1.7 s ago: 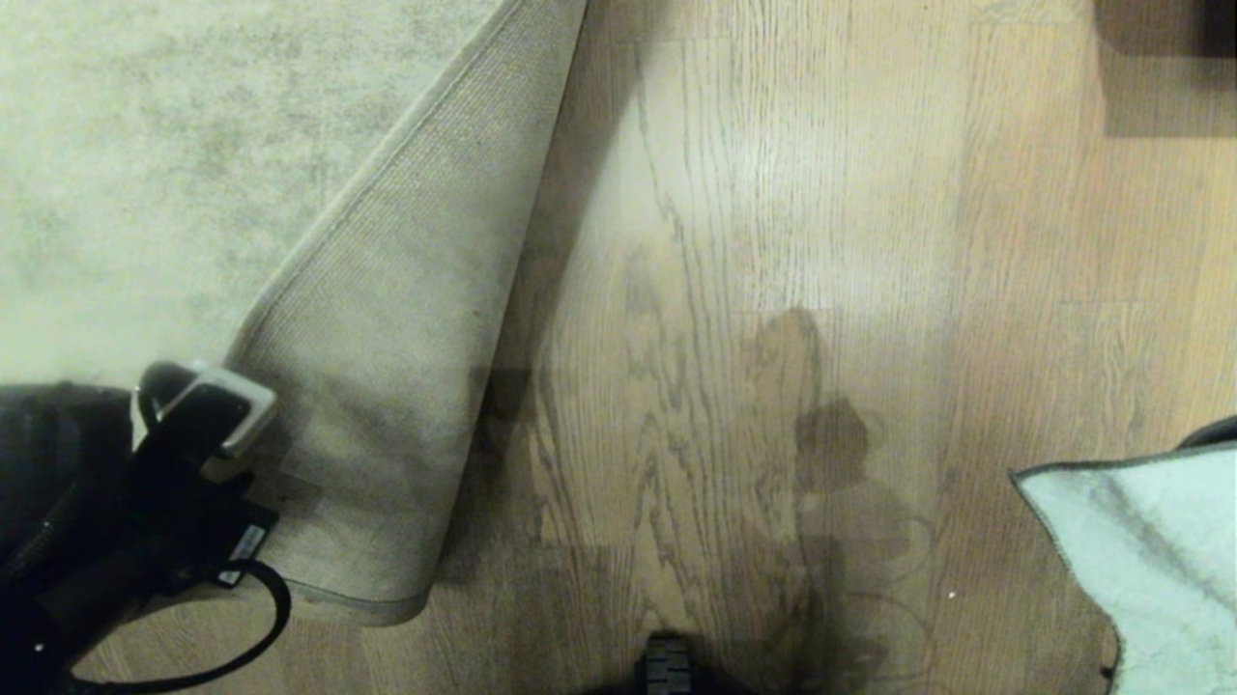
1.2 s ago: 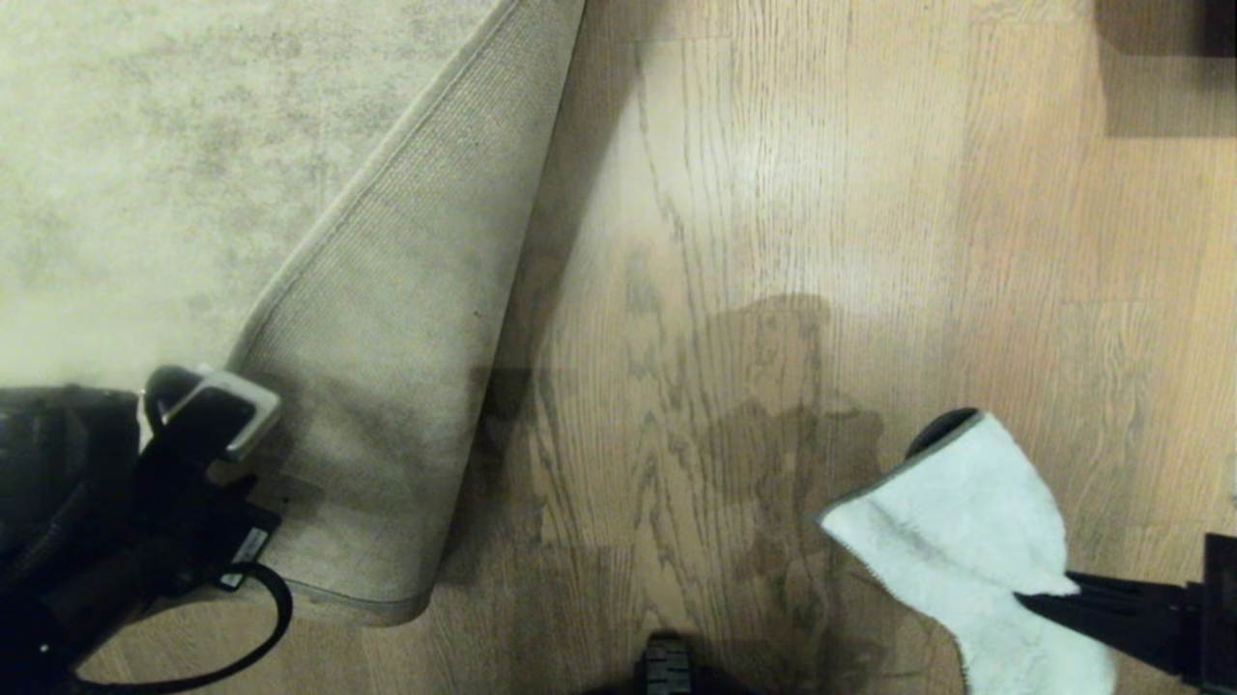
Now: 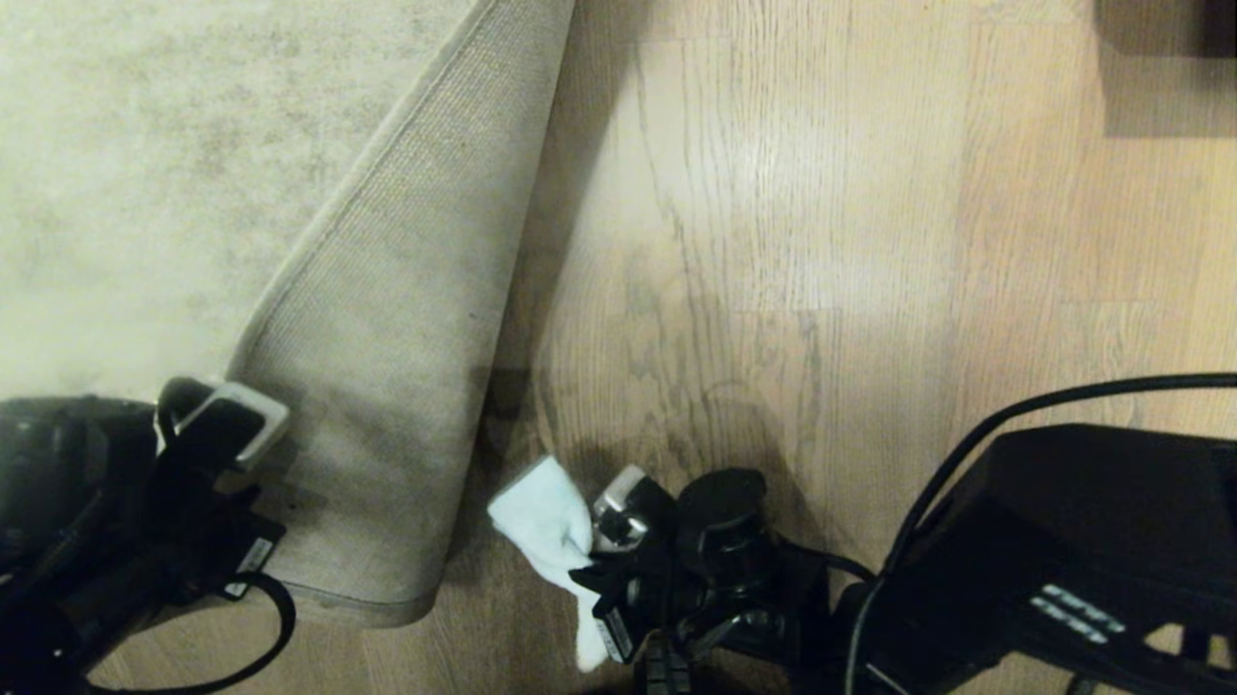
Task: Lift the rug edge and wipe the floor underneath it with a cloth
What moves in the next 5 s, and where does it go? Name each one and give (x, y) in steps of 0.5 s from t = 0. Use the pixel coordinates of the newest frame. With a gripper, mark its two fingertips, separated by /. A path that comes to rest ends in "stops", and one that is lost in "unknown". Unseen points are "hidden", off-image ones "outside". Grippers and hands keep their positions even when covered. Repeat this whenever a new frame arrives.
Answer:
light blue cloth: (559, 548) (567, 521) (575, 493) (596, 463) (644, 428) (619, 433) (567, 452) (544, 486) (555, 477) (581, 430) (620, 417)
robot's right gripper: (568, 565)/(570, 562) (541, 540)/(543, 538) (566, 512)/(568, 510) (608, 470)/(610, 469) (675, 417)/(677, 416) (708, 389)/(710, 389) (596, 452)/(598, 451) (556, 505)/(558, 503) (564, 495)/(566, 493) (589, 443)/(591, 442) (644, 414)/(646, 413)

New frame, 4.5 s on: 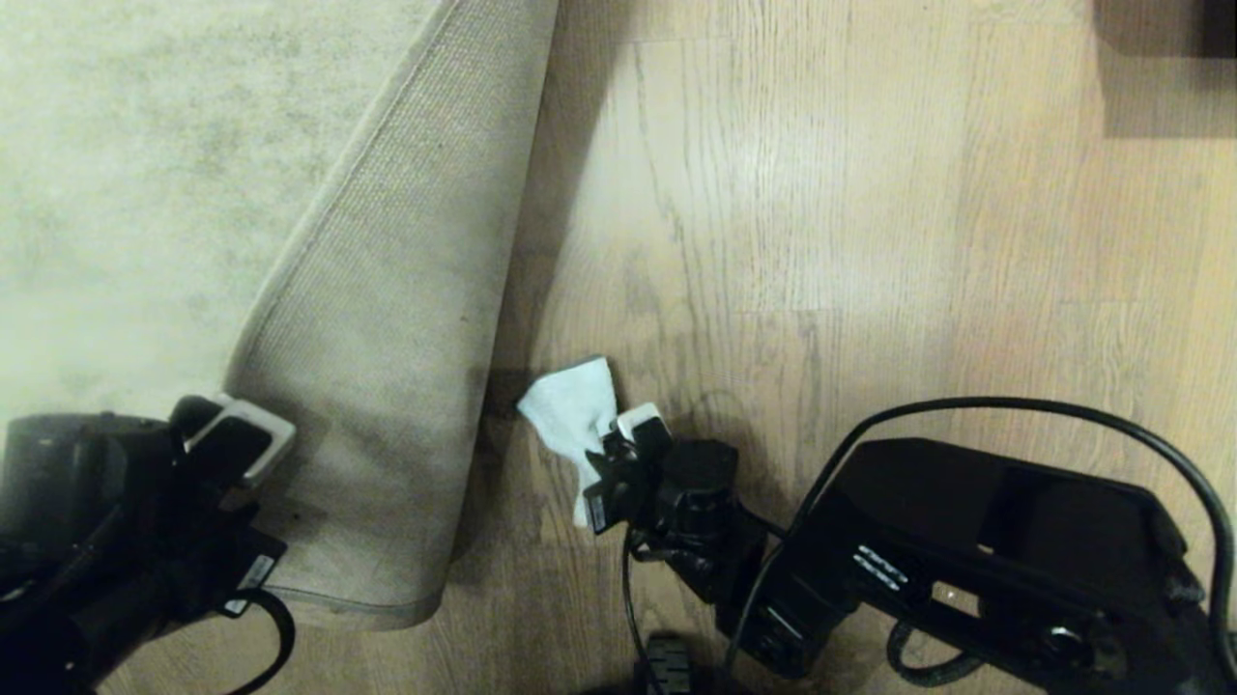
light blue cloth: (578, 430) (618, 418) (664, 393) (642, 417) (574, 475) (536, 507) (533, 507) (550, 486) (576, 466) (608, 445) (562, 472)
robot's right gripper: (588, 446)/(590, 445) (640, 417)/(642, 416) (712, 380)/(714, 379) (666, 413)/(668, 412) (576, 489)/(578, 488) (539, 539)/(541, 537) (533, 521)/(535, 519) (538, 511)/(541, 509) (610, 457)/(612, 456) (653, 430)/(655, 429) (572, 483)/(574, 481)

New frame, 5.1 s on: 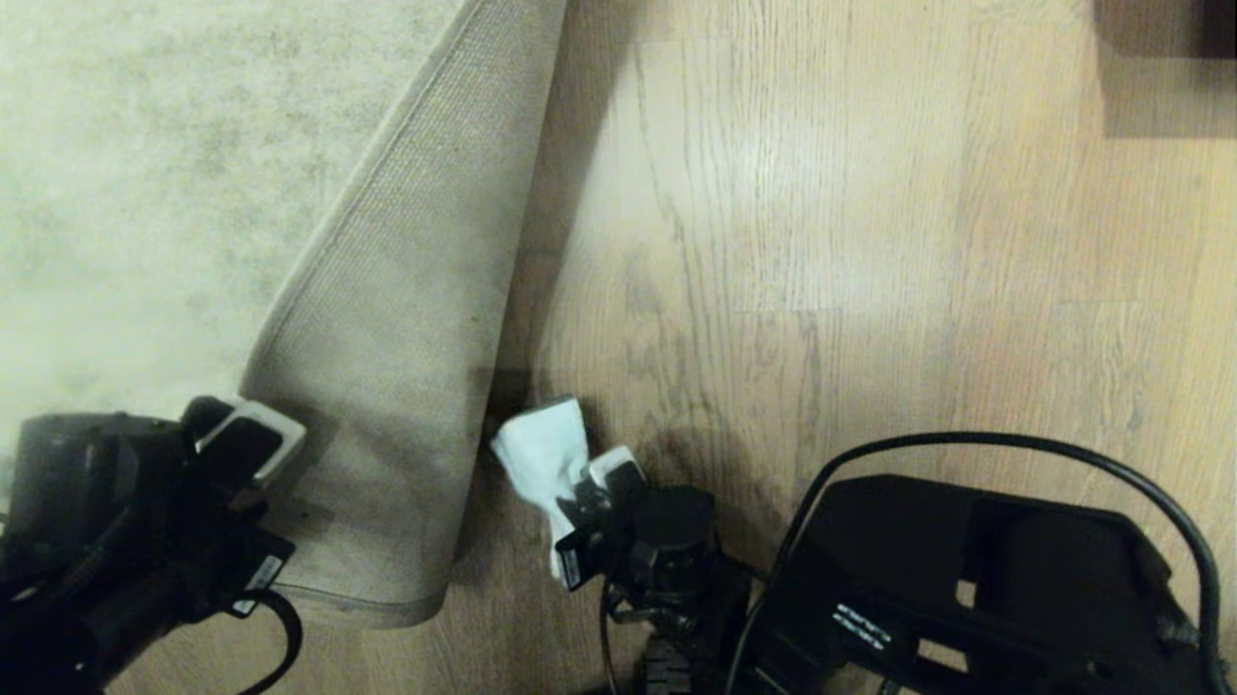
light blue cloth: (551, 479) (504, 514) (491, 517) (509, 489) (572, 439) (637, 385) (656, 374) (597, 404) (476, 502) (479, 497) (544, 455)
robot's left gripper: (253, 542)/(262, 547) (251, 542)/(260, 547) (241, 560)/(250, 565) (238, 573)/(247, 577) (238, 573)/(247, 577) (238, 573)/(247, 577) (233, 579)/(242, 584) (227, 578)/(236, 583) (224, 577)/(233, 582) (216, 597)/(226, 602) (213, 601)/(222, 606)
robot's right gripper: (558, 493)/(560, 492) (491, 530)/(494, 528) (471, 526)/(473, 525) (496, 490)/(499, 489) (572, 447)/(575, 446) (660, 384)/(663, 384) (726, 351)/(728, 351) (603, 419)/(605, 418) (476, 530)/(479, 528) (463, 538)/(465, 536) (553, 465)/(555, 464)

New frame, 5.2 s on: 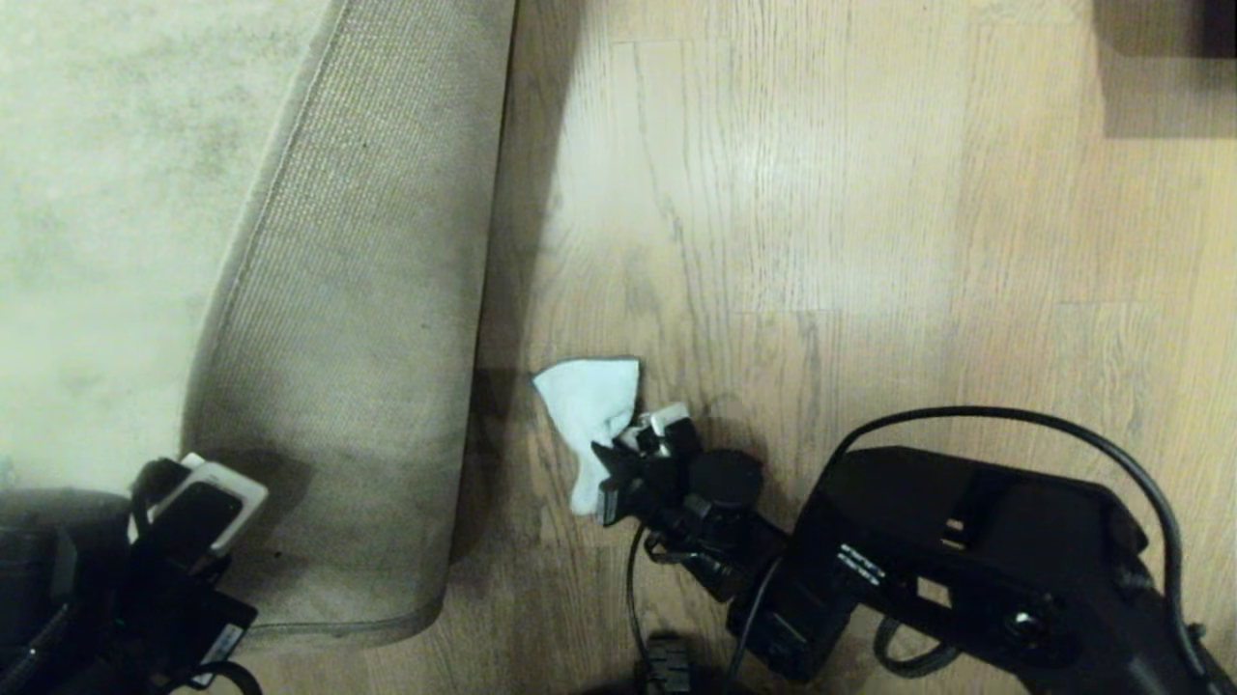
light blue cloth: (591, 425) (667, 363) (751, 310) (834, 293) (947, 287) (1067, 310) (1189, 361) (1214, 503) (1202, 639) stops
robot's left gripper: (212, 602)/(222, 607) (212, 604)/(221, 609) (212, 608)/(221, 613) (212, 613)/(221, 618) (220, 621)/(229, 626) (222, 625)/(231, 630) (230, 631)/(239, 636) (233, 635)/(241, 640) (230, 636)/(238, 642) (223, 649)/(232, 654) (223, 649)/(231, 654)
robot's right gripper: (594, 438)/(596, 437) (676, 367)/(678, 366) (752, 314)/(754, 313) (840, 301)/(842, 301) (943, 295)/(945, 295) (1084, 304)/(1088, 304) outside outside outside stops

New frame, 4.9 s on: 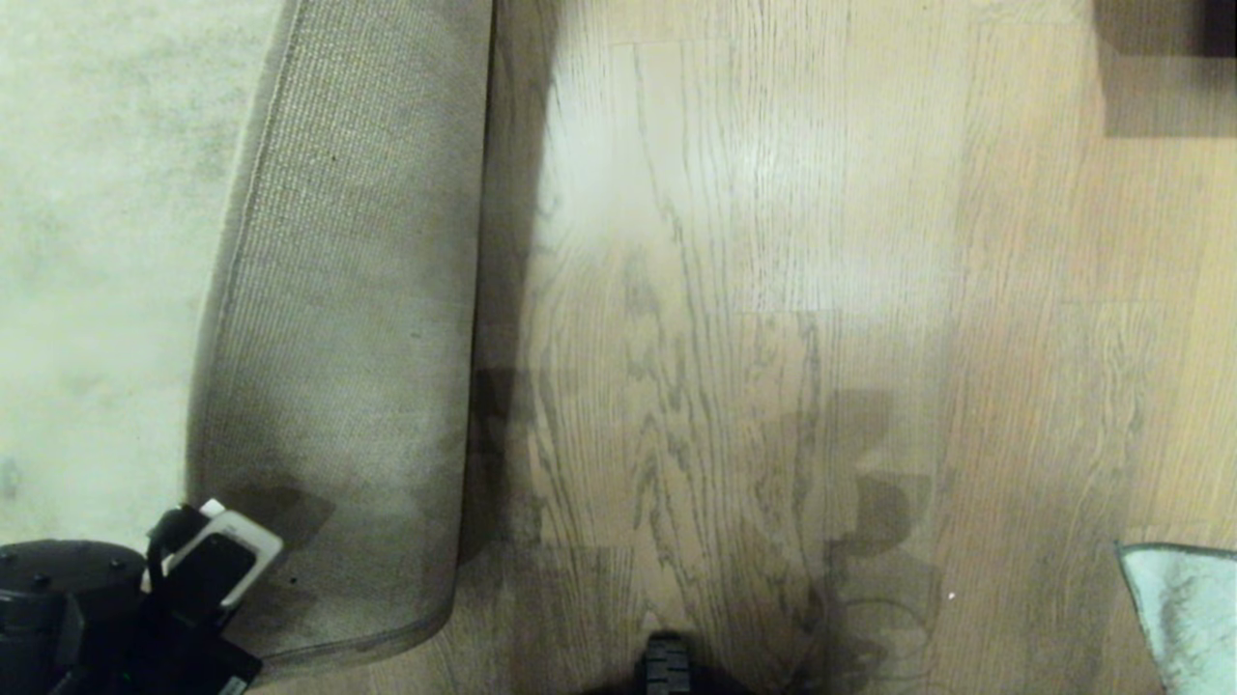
pale grey-green rug: (238, 307) (236, 311) (243, 309) (283, 302) (329, 293) (359, 290) stops
robot's left gripper: (222, 648)/(231, 654) (234, 669)/(242, 675) (256, 661)/(264, 668) (259, 664)/(267, 671) (243, 671)/(269, 693) (236, 634)/(305, 693) (260, 594)/(344, 666) (372, 546)/(455, 620) (391, 555)/(478, 624) (454, 586)/(503, 621) (576, 581)/(578, 582)

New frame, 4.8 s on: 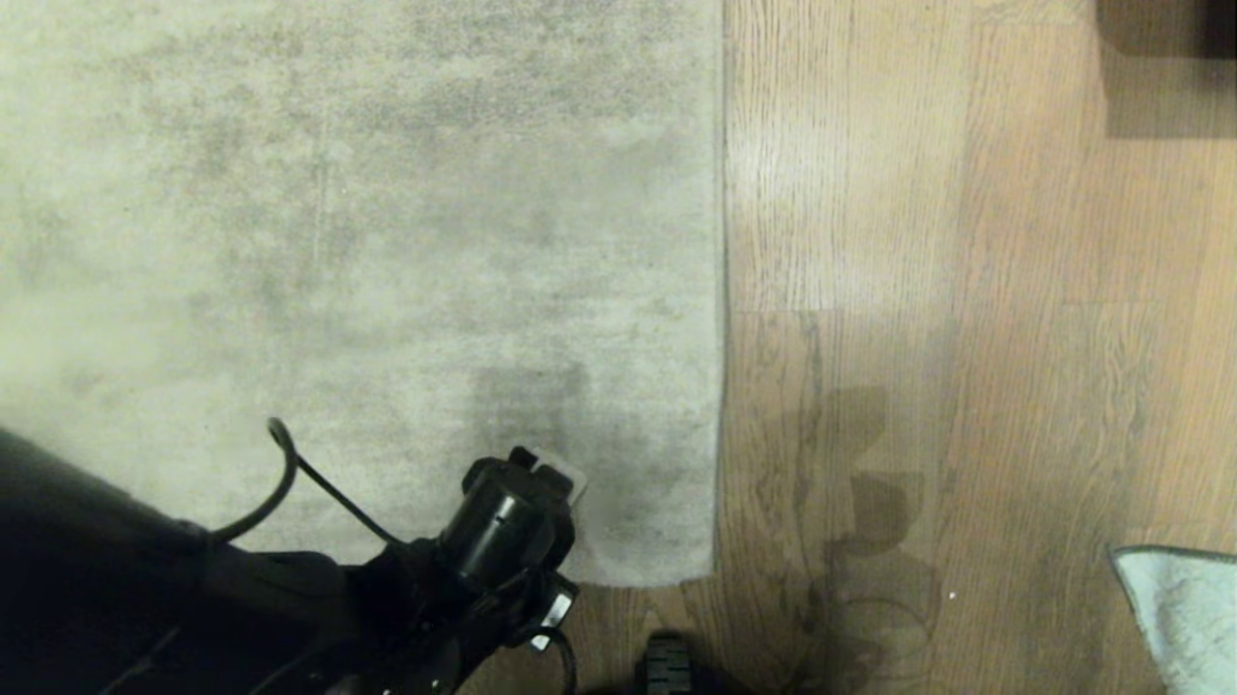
robot's left gripper: (535, 592)/(537, 593) (611, 595)/(613, 597) (644, 603)/(646, 605) (658, 580)/(659, 582) (667, 558)/(668, 560) (631, 528)/(633, 530) (504, 488)/(506, 490) (295, 538)/(298, 540) (168, 678)/(171, 679) outside outside

